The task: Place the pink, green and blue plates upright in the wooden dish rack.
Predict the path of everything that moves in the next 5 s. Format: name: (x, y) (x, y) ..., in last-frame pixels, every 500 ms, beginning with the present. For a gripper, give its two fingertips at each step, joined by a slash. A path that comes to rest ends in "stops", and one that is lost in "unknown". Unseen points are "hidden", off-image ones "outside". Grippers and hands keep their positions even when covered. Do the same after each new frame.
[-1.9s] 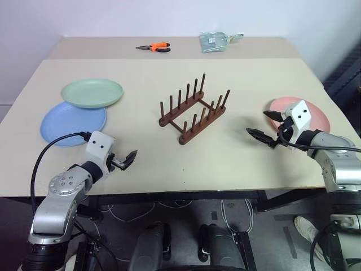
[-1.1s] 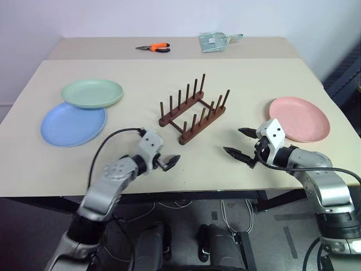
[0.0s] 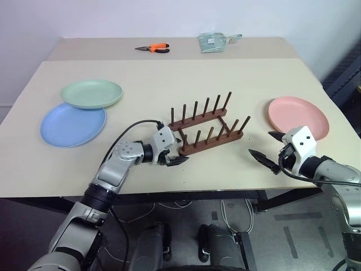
wooden dish rack: (208, 126) (210, 128) (206, 116) (204, 115) (203, 115) (207, 115) stops
pink plate: (300, 119) (302, 121) (297, 119) (293, 117) (293, 88) (265, 65) (244, 70) (241, 84) (244, 95) stops
green plate: (92, 93) (96, 94) (92, 96) (88, 97) (87, 97) (91, 95) (93, 95) (91, 95) (94, 94) (103, 91) (162, 71)
left gripper: (189, 158)/(182, 141) (186, 172)/(180, 161) (190, 148)/(183, 139) (182, 151)/(174, 143) (181, 153)/(174, 144) (180, 152)/(173, 143) (157, 142)/(149, 135) (102, 119)/(94, 117) (71, 103)/(65, 105) (86, 97)/(82, 98) (138, 75)/(133, 76)
right gripper: (248, 150)/(268, 133) (239, 148)/(241, 146) (232, 136)/(235, 134) (266, 138)/(273, 132) (275, 105)/(280, 101) (262, 66)/(266, 64) (252, 47)/(262, 41) (253, 32)/(278, 15) (210, 77)/(233, 47) (198, 103)/(218, 76) (180, 118)/(189, 87)

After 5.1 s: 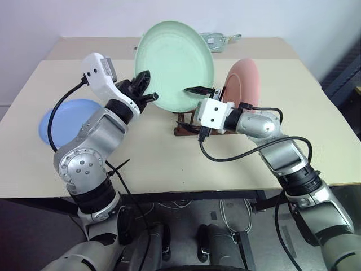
green plate: (174, 67) (196, 61) (222, 53) (214, 86) (214, 93) (218, 94) (214, 93) (214, 93) (218, 94) (223, 95) (223, 96)
blue plate: (72, 123) (72, 123) (72, 123) (69, 124) (71, 122) (75, 119) (143, 49) (165, 47) (173, 54) (173, 58) (183, 82)
left gripper: (148, 71)/(143, 72) (147, 92)/(135, 90) (142, 116)/(122, 112) (150, 124)/(127, 117) (115, 118)/(97, 120) (67, 134)/(63, 138) (111, 59)/(105, 61) (134, 64)/(129, 66) (135, 85)/(122, 86) (130, 119)/(110, 117) (140, 123)/(120, 119)
right gripper: (176, 121)/(183, 90) (194, 92)/(200, 76) (216, 63)/(222, 63) (207, 77)/(222, 73) (196, 83)/(217, 60) (180, 92)/(202, 59) (160, 111)/(170, 74) (167, 98)/(165, 89) (167, 77)/(170, 74) (170, 56)/(177, 56) (180, 68)/(187, 67)

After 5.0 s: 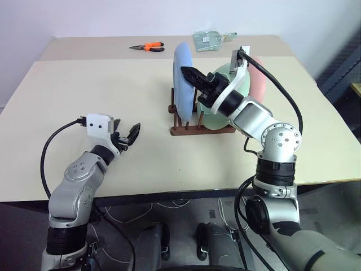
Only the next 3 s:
pink plate: (246, 92) (253, 94) (256, 94) (257, 94) (257, 95) (252, 94) (244, 93)
green plate: (223, 96) (225, 98) (227, 98) (224, 95) (216, 94) stops
blue plate: (183, 82) (184, 94) (186, 94) stops
left gripper: (140, 123)/(120, 119) (152, 129)/(133, 123) (175, 142)/(160, 129) (191, 150)/(178, 133) (190, 151)/(176, 135) (186, 151)/(172, 135) (173, 147)/(159, 133)
right gripper: (180, 68)/(187, 67) (182, 75)/(197, 61) (221, 101)/(228, 94) (233, 111)/(235, 107) (263, 92)/(265, 88) (281, 108)/(283, 104) (280, 111)/(281, 108)

